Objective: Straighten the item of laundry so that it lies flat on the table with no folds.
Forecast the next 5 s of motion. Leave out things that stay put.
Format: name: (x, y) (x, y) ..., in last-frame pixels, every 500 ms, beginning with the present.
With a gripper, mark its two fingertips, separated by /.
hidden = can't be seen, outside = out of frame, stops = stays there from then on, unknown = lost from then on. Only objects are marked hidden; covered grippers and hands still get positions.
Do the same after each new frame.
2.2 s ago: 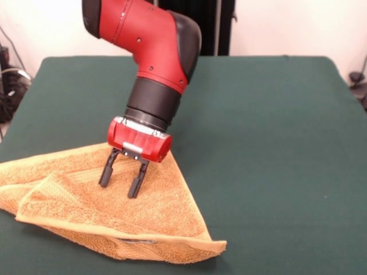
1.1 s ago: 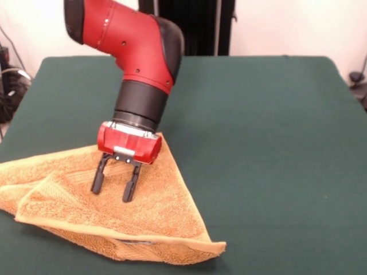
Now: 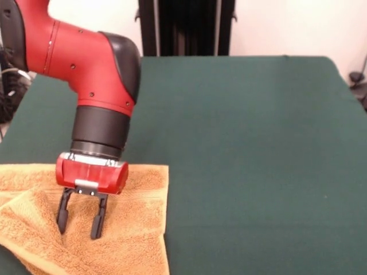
orange towel: (81, 230) (80, 233) (99, 226) (116, 220) (138, 209) (164, 196) (178, 186) (179, 184) (179, 184) (179, 185) (175, 188)
gripper: (91, 241)/(64, 236) (85, 248)/(62, 242) (108, 237)/(86, 228) (127, 232)/(107, 223) (146, 223)/(126, 214) (176, 202)/(155, 193) (189, 185)/(169, 176) (190, 175)/(171, 166) (189, 177)/(169, 169) (187, 178)/(167, 170) (185, 182)/(165, 173)

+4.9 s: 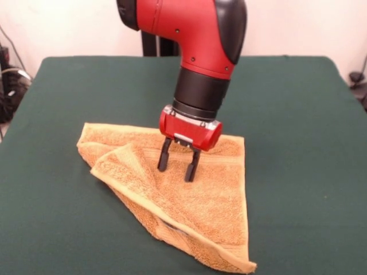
orange towel: (177, 187) (164, 191) (150, 193) (142, 193) (142, 193) (138, 195) (126, 202) (120, 205) stops
gripper: (185, 181)/(165, 173) (178, 185)/(158, 177) (148, 188)/(130, 178) (137, 184)/(119, 175) (139, 164)/(123, 154) (123, 170)/(108, 160) (111, 178)/(94, 168) (103, 177)/(86, 167) (90, 169)/(74, 157) (89, 180)/(72, 168) (92, 183)/(75, 171)

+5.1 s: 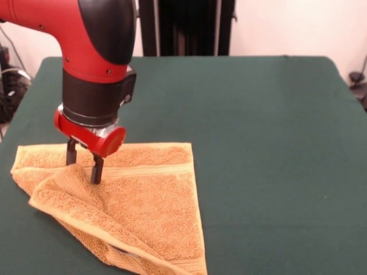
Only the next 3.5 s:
orange towel: (120, 205) (118, 207) (105, 213) (102, 214) (99, 217) stops
gripper: (91, 184)/(74, 172) (68, 210)/(47, 198) (23, 258)/outside (21, 274)/outside outside outside outside outside

